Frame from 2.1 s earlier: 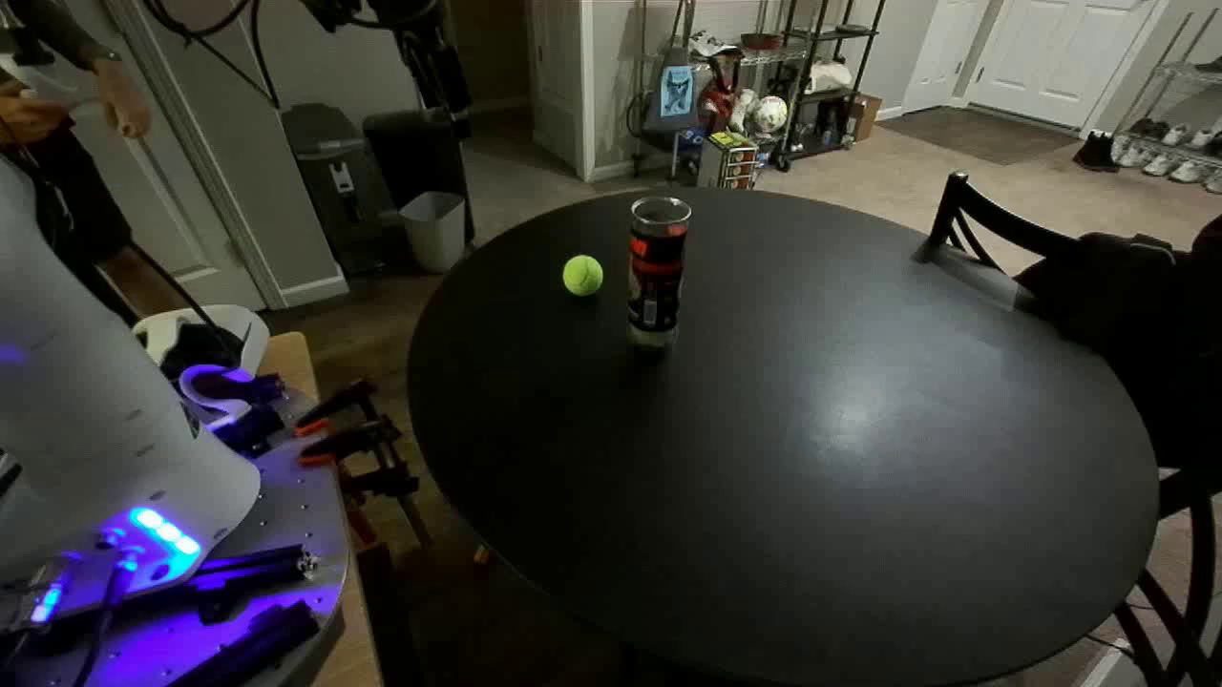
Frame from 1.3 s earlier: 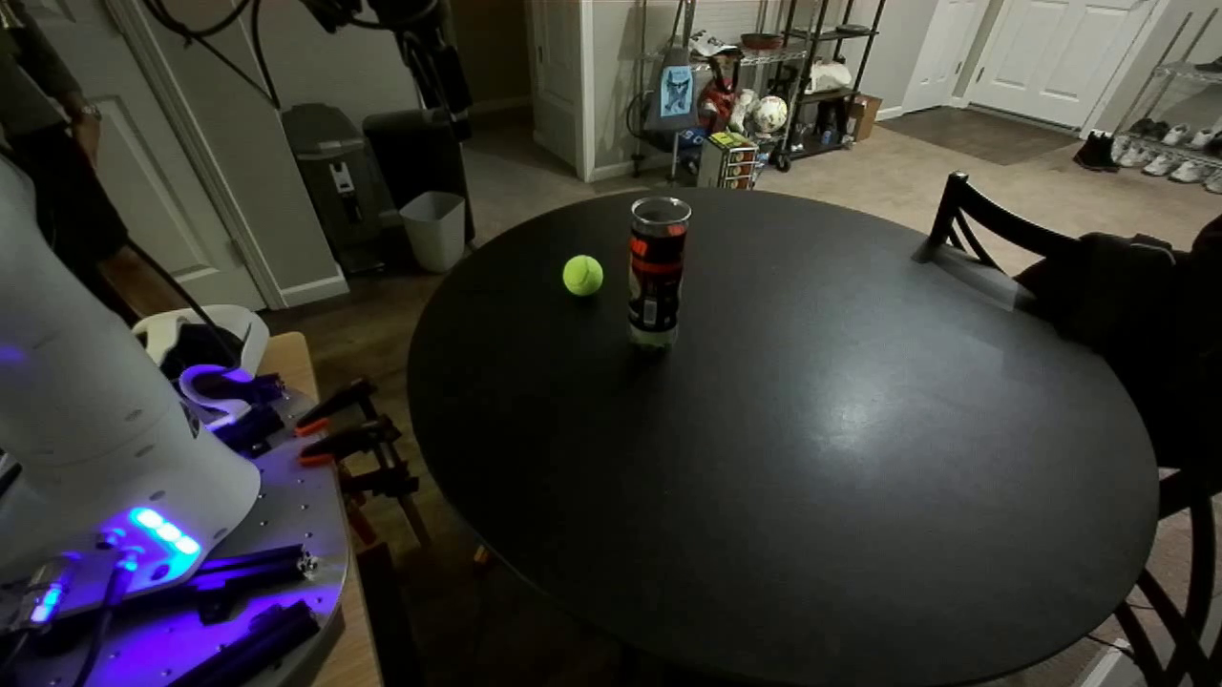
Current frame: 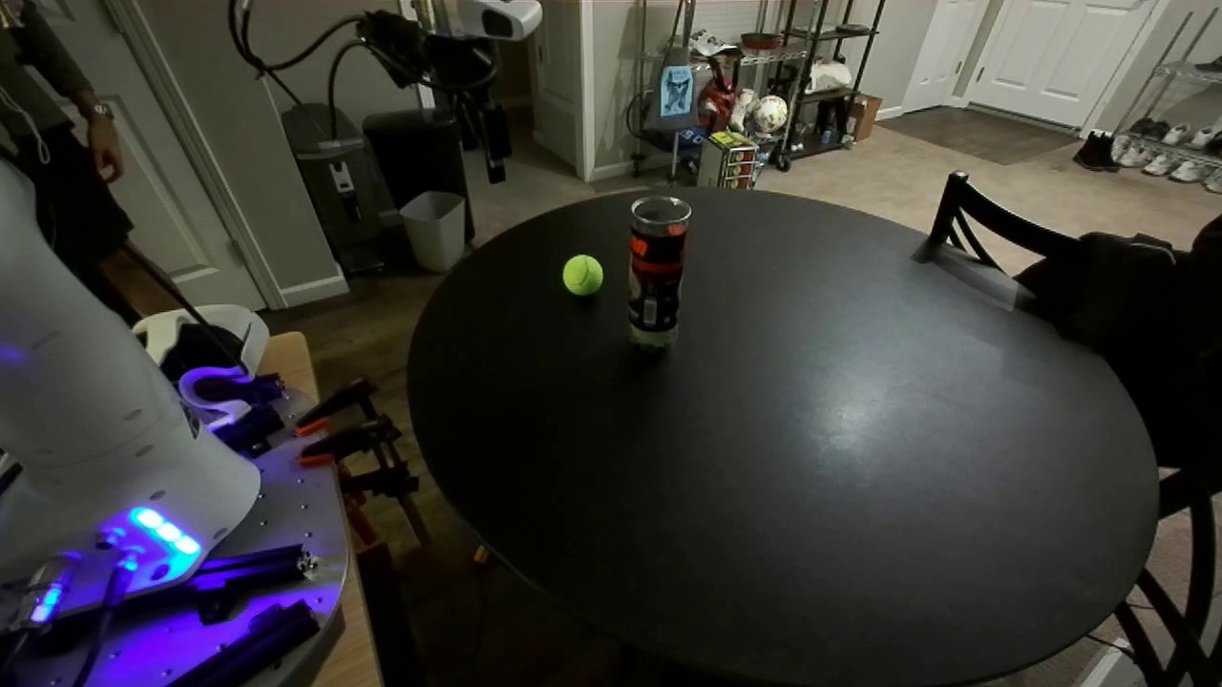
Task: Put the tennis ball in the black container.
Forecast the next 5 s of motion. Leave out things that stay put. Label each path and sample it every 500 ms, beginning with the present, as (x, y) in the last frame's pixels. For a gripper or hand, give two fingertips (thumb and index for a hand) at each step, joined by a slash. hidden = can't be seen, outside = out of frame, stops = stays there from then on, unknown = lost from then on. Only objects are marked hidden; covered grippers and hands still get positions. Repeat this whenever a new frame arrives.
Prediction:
human hand on the left: outside (19, 32)/(46, 46) (30, 46)/(61, 55) (42, 60)/(80, 63) (50, 67)/(90, 72) (59, 75)/(99, 85) (68, 83)/(108, 97) (84, 92)/(124, 109) (86, 97)/(127, 114) (84, 109)/(122, 126) (83, 113)/(121, 132)
gripper: (497, 181)/(473, 152) (526, 203)/(504, 173) (548, 220)/(526, 189) (563, 234)/(541, 205) (571, 240)/(549, 211) (577, 249)/(554, 221) (580, 256)/(557, 228) (586, 265)/(564, 237) (590, 271)/(569, 243) (597, 275)/(576, 247) (595, 292)/(575, 263)

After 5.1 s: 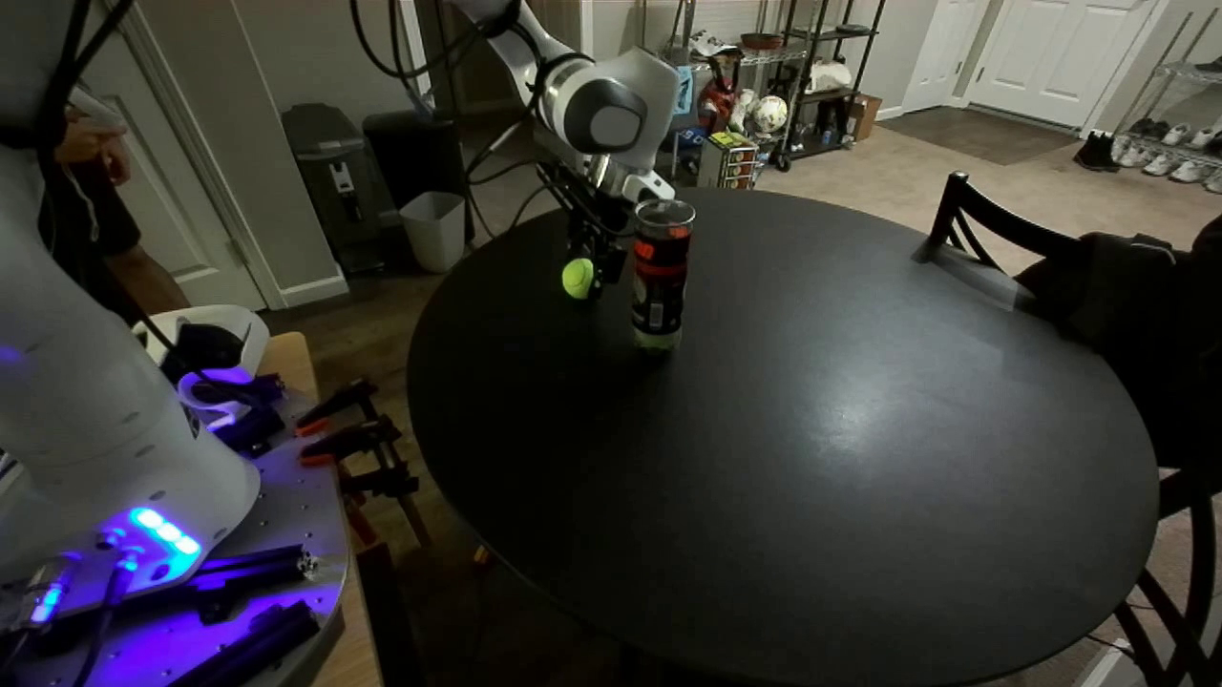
yellow-green tennis ball: (582, 279) (586, 280) (590, 281) (592, 277) (582, 237) (581, 205) (582, 174) (590, 155) (607, 147) (628, 152) (636, 161)
human hand on the left: (82, 115)/(120, 134) (81, 116)/(113, 135) (80, 116)/(107, 135) (80, 95)/(98, 120) outside outside outside (15, 4)/(36, 21) (15, 28)/(42, 48) (23, 49)/(56, 71) (36, 60)/(75, 81)
gripper: (592, 296)/(572, 267) (592, 299)/(571, 272) (590, 296)/(574, 277) (592, 294)/(576, 275) (586, 252)/(567, 236) (579, 205)/(559, 192) (581, 176)/(562, 162) (593, 171)/(577, 158) (603, 159)/(590, 145) (630, 168)/(619, 153) (632, 178)/(624, 162)

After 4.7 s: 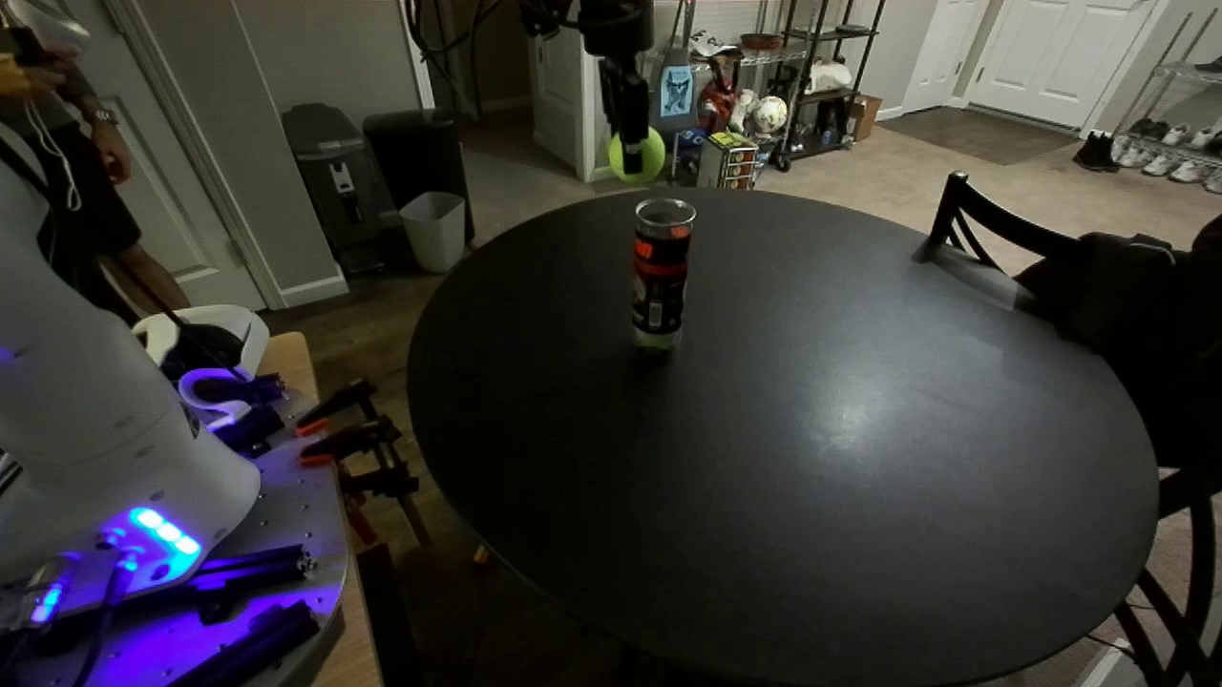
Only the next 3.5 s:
yellow-green tennis ball: (636, 155) (639, 163) (656, 165) (666, 172) (665, 200) (663, 229) stops
human hand on the left: (27, 53)/(61, 76) (41, 60)/(82, 81) (52, 61)/(95, 80) (53, 70)/(95, 91) (33, 66)/(63, 87) (13, 62)/(32, 83) (3, 58)/(16, 74) (3, 57)/(20, 75)
gripper: (633, 172)/(623, 156) (633, 182)/(625, 165) (654, 178)/(646, 161) (663, 186)/(655, 169) stops

